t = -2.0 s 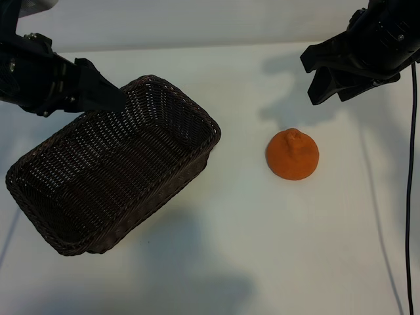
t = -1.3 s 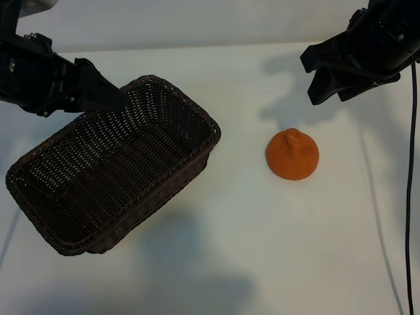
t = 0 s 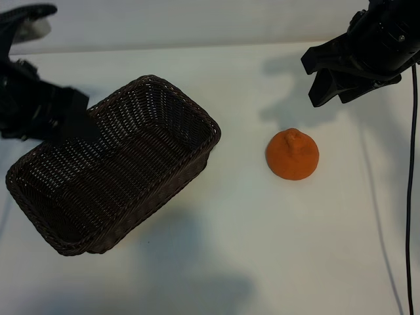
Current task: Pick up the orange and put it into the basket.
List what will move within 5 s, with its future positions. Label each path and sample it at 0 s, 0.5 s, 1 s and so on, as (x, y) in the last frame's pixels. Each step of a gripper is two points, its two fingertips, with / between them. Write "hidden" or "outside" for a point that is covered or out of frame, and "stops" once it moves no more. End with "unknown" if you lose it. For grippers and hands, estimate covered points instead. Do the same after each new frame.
dark brown wicker basket: (113, 165) (113, 165) (113, 165) (113, 165) (113, 165) (113, 165) (118, 172) (127, 182) (135, 192) (132, 191) (126, 189)
robot's left gripper: (67, 135)/(99, 134) outside/(27, 147) outside outside/(8, 184) outside/(25, 188) (10, 207)/(43, 188) (40, 215)/(69, 197) (53, 215)/(75, 202) (49, 220)/(72, 207) (28, 184)/(54, 175) (32, 164)/(58, 157)

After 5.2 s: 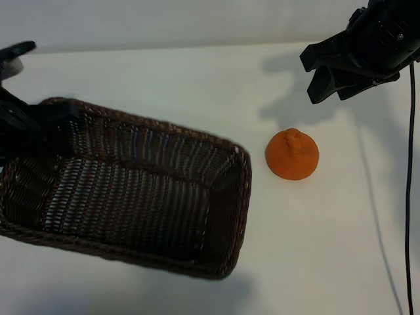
dark brown wicker basket: (123, 188) (123, 159) (150, 150) (168, 145) (173, 141) (176, 145) (178, 151) (179, 151) (182, 152) stops
robot's left gripper: (43, 159)/(67, 150) (42, 144)/(63, 133) (73, 149)/(91, 135) (98, 150)/(113, 136) (96, 146)/(113, 133) (104, 147)/(121, 133) (106, 152)/(123, 139) (107, 152)/(123, 139) (107, 153)/(127, 136) (104, 164)/(126, 148) (102, 167)/(125, 155)

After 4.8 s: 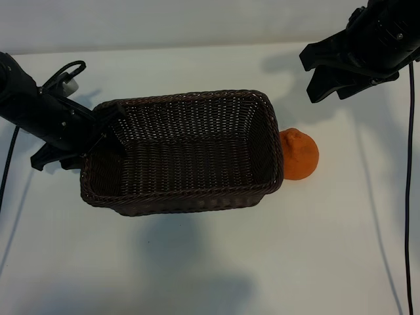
robot's left gripper: (102, 166)/(125, 153) (102, 169)/(126, 159) (104, 158)/(128, 148) (79, 157)/(107, 149) (62, 125)/(91, 119) (51, 96)/(81, 90) (58, 167)/(87, 161) (71, 162)/(98, 154) (73, 161)/(100, 152) (73, 155)/(100, 146) (73, 151)/(100, 142)

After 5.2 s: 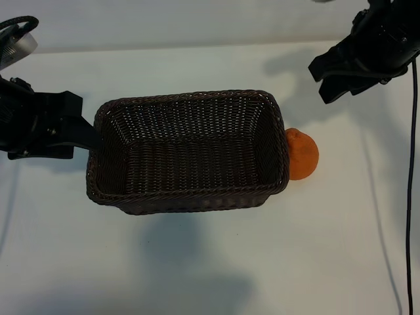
orange: (292, 154) (292, 154) (292, 154) (292, 154) (292, 154) (292, 154) (293, 155) (295, 154) (295, 154) (302, 146) (316, 128)
robot's right gripper: (325, 97)/(348, 90) (317, 109)/(340, 103) (323, 116)/(346, 110) (314, 135)/(336, 131) (296, 134)/(317, 132) (293, 129)/(314, 127) (292, 139)/(312, 136) (291, 147)/(311, 145) (302, 148)/(307, 147) (307, 140)/(312, 139) (321, 126)/(327, 125)

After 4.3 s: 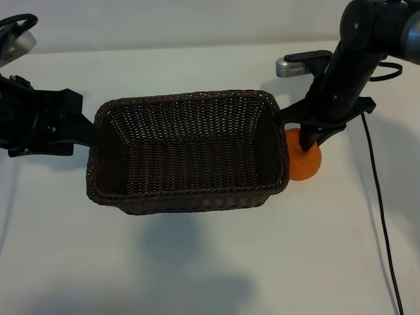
orange: (295, 154) (310, 136) (325, 117) (328, 101) (309, 103) (252, 118) (207, 122) (204, 117) (207, 126) (206, 137) (210, 153)
robot's right gripper: (304, 148)/(309, 147) (317, 131)/(322, 130) (327, 111)/(332, 110) (336, 86)/(342, 84) (322, 82)/(328, 80) (244, 105)/(250, 103) (204, 106)/(210, 103) (200, 99)/(206, 96) (201, 108)/(206, 105) (200, 121)/(205, 118) (206, 143)/(211, 140)

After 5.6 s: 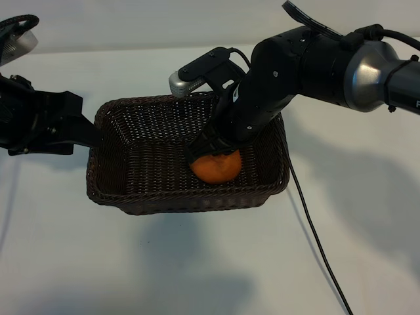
robot's right gripper: (210, 151)/(215, 148) (209, 152)/(216, 148) (200, 157)/(224, 141) (208, 143)/(230, 128) (219, 148)/(240, 133) (265, 125)/(287, 109) (346, 103)/(371, 91) (373, 90)/(400, 82) (376, 137)/(401, 129) (383, 126)/(410, 118) (385, 108)/(413, 100)

